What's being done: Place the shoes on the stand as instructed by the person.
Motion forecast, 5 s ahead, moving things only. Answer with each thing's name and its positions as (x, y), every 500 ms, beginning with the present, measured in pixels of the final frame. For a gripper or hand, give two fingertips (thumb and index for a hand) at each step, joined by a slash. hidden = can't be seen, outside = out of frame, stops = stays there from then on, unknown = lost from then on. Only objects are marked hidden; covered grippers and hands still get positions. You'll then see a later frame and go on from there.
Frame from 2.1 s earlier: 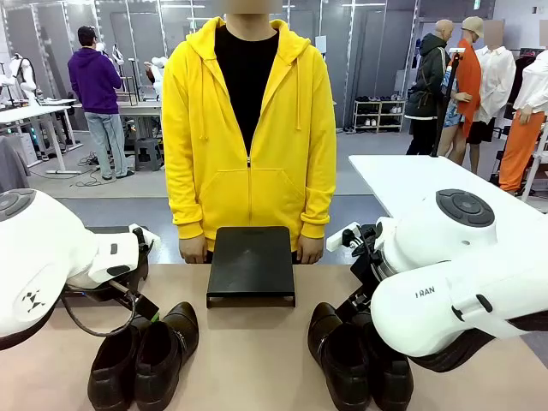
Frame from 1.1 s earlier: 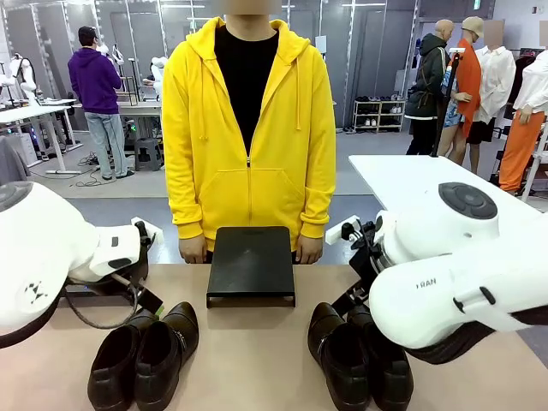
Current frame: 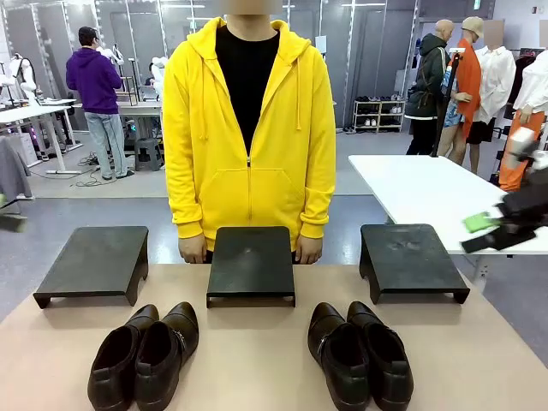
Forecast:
hand on the left: (204, 259)/(199, 266) (204, 259)/(199, 266) (206, 258)/(201, 265) (189, 229)/(183, 235) (138, 159)/(126, 156) (119, 172)/(106, 180) (123, 206)/(113, 226) (128, 201)/(116, 219) (139, 194)/(126, 209) (144, 189)/(131, 205) (139, 190)/(125, 206)
hand on the right: (298, 259)/(303, 265) (299, 259)/(304, 265) (300, 259)/(305, 266) (303, 262)/(307, 269) (297, 263)/(301, 271) (293, 260)/(296, 267) (292, 257)/(296, 264) (299, 258)/(304, 264) (312, 257)/(317, 264) (316, 258)/(321, 264) (307, 258)/(312, 264)
robot's left gripper: (5, 208)/(28, 225) outside outside outside outside outside outside outside outside (84, 225)/(49, 225) (124, 303)/(77, 300)
robot's right gripper: (458, 248)/(460, 227) outside outside outside stops

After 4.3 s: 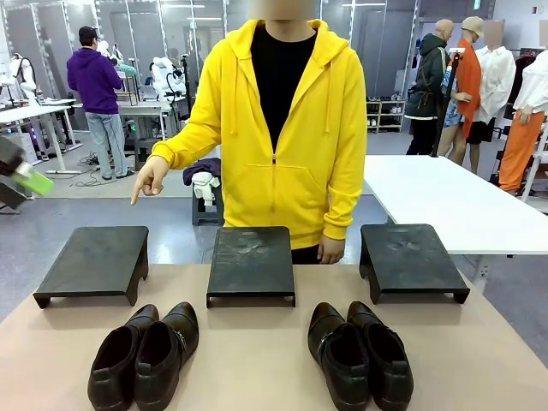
black dress shoe: (120, 358) (120, 358) (120, 358) (120, 358) (120, 358) (119, 358) (118, 358) (103, 343) (82, 321) (66, 307) (61, 297)
black dress shoe: (166, 357) (166, 357) (166, 357) (166, 357) (166, 357) (166, 357) (164, 357) (149, 339) (131, 315) (117, 302) (110, 293)
hand on the left: (146, 189)/(133, 205) (141, 190)/(127, 206) (136, 190)/(122, 206) (132, 191)/(118, 208) (134, 191)/(120, 209) (135, 190)/(122, 208) (137, 191)/(123, 208) (138, 190)/(125, 207) (141, 189)/(127, 206) (143, 188)/(129, 205) (145, 187)/(130, 204)
hand on the right: (319, 258)/(325, 264) (310, 258)/(315, 264) (301, 258)/(306, 264) (294, 258)/(299, 264) (295, 259)/(301, 265) stops
robot's left gripper: (52, 196)/(27, 205) (111, 274)/(67, 271) (139, 319)/(91, 318) (154, 333)/(108, 334) (158, 343)/(113, 346) (143, 365)/(133, 366) (137, 364)/(136, 364) (134, 351)/(130, 352) (107, 315)/(103, 316) (93, 300)/(89, 300) (93, 308)/(88, 308)

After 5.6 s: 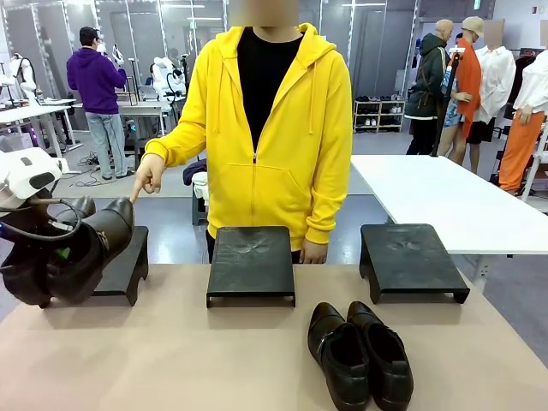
black dress shoe: (45, 253) (58, 249) (71, 246) (83, 243) (83, 246) stops
black dress shoe: (91, 252) (99, 249) (107, 246) (116, 243) stops
hand on the left: (147, 187)/(131, 204) (143, 183)/(127, 199) (139, 179)/(122, 195) (135, 175)/(118, 191) (137, 177)/(121, 194) (139, 179)/(124, 196) (199, 211)/(194, 220) (215, 236)/(211, 244) (229, 244)/(224, 252) (238, 247)/(233, 255) (225, 249)/(220, 256)
hand on the right: (301, 260)/(307, 266) (299, 260)/(304, 266) (296, 260)/(301, 266) (293, 260)/(298, 265) (294, 260)/(299, 265) (294, 260)/(300, 265) (301, 259)/(306, 265) (315, 257)/(319, 264) (326, 255)/(330, 261) (331, 253)/(335, 259) (322, 254)/(325, 261)
robot's left gripper: (65, 255)/(61, 255) (77, 242)/(74, 242) (88, 242)/(85, 242) (95, 245)/(93, 244) (103, 249)/(87, 248) (105, 243)/(85, 241) (109, 239)/(75, 236) (109, 240)/(75, 237) (109, 240)/(75, 237) (105, 233)/(70, 230) (39, 222)/(5, 226)

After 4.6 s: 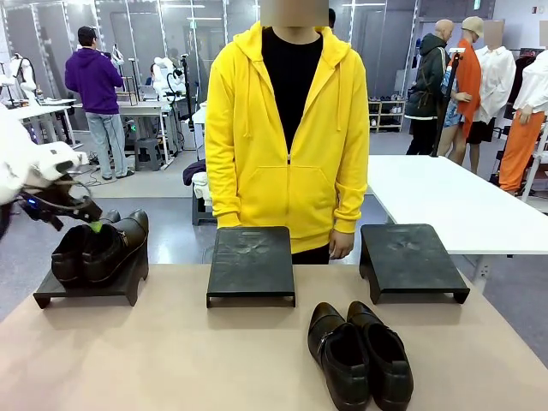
hand on the left: (237, 247)/(232, 255) (222, 250)/(217, 256) (214, 254)/(209, 260) (209, 258)/(204, 265) (205, 254)/(200, 261) (181, 135)/(168, 123) (190, 143)/(185, 139) (209, 190)/(217, 202) (222, 205)/(230, 225) (230, 200)/(231, 221) (232, 199)/(231, 219)
hand on the right: (330, 253)/(334, 259) (320, 254)/(323, 261) (311, 254)/(314, 261) (304, 253)/(308, 260) (296, 254)/(300, 261) (292, 253)/(296, 260) (293, 252)/(297, 259) (293, 251)/(298, 258) (300, 250)/(305, 257) (310, 249)/(314, 256) (313, 252)/(317, 259)
robot's left gripper: (98, 229)/(63, 227) (19, 222)/outside outside outside outside stops
robot's right gripper: outside outside outside outside outside outside outside outside outside (546, 184)/(546, 147) (419, 220)/(387, 211)

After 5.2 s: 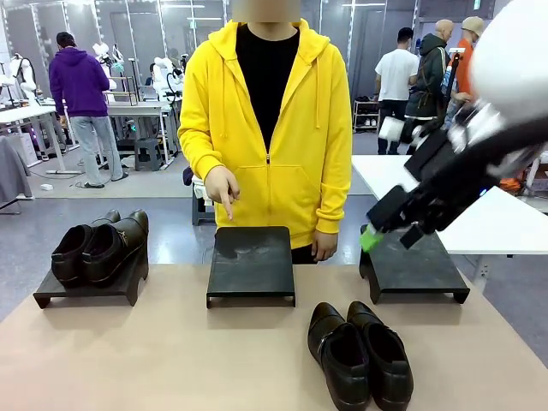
black dress shoe: (340, 357) (340, 357) (340, 357) (340, 357) (340, 357) (341, 357) (341, 357) (342, 356) (344, 286) (311, 240) (270, 226)
black dress shoe: (383, 356) (383, 356) (383, 356) (383, 356) (383, 356) (384, 356) (384, 356) (384, 353) (387, 280) (351, 236) (307, 225)
hand on the left: (232, 199)/(230, 219) (233, 199)/(232, 220) (233, 199)/(232, 220) (233, 199)/(233, 219) (234, 199)/(233, 220) (235, 199)/(234, 220) (236, 200)/(235, 221) (241, 200)/(240, 221) (244, 198)/(241, 217) (244, 193)/(239, 213) (237, 187)/(232, 205)
hand on the right: (313, 253)/(318, 260) (314, 253)/(318, 260) (314, 253)/(318, 260) (314, 253)/(318, 260) (314, 253)/(318, 260) (314, 253)/(318, 260) (317, 253)/(320, 259) (319, 252)/(324, 259) (328, 251)/(332, 258) (334, 250)/(338, 257) (327, 250)/(330, 257)
robot's right gripper: (402, 246)/(364, 245) (394, 301)/(350, 305) (390, 333)/(347, 340) (385, 355)/(350, 361) (371, 367)/(364, 368) (370, 368)/(367, 369) (370, 368)/(367, 368) (372, 362)/(369, 362) (382, 291)/(379, 292) (341, 237)/(338, 238) (288, 226)/(285, 226)

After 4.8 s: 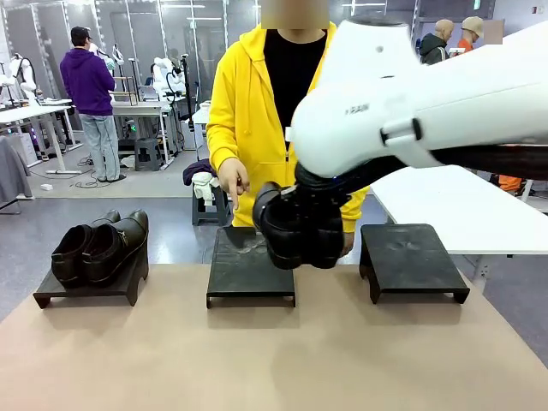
black dress shoe: (279, 225) (257, 228) (246, 235) (235, 242) (233, 245) stops
black dress shoe: (318, 223) (290, 227) (278, 234) (266, 241) (264, 244) stops
hand on the left: (241, 190)/(236, 210) (230, 182)/(225, 199) (225, 182)/(222, 198) (220, 182)/(219, 198) (218, 182)/(217, 198) (217, 183)/(215, 197) (216, 193)/(213, 204) (220, 226)/(216, 234) (220, 237)/(215, 245) outside outside
hand on the right: (337, 250)/(340, 257) (313, 251)/(316, 257) (306, 250)/(309, 256) (299, 249)/(302, 256) (299, 249)/(303, 256) (302, 249)/(306, 256) (307, 249)/(311, 256) (318, 246)/(322, 252) (322, 245)/(327, 251) stops
robot's right gripper: (304, 227)/(300, 227) (276, 234)/(273, 235) (257, 240)/(254, 240) (250, 246)/(247, 246) (249, 255)/(246, 255) (265, 249)/(233, 250) (265, 245)/(232, 245) (266, 244)/(231, 245) (266, 244)/(231, 245) (266, 244)/(231, 245) (266, 238)/(230, 237)

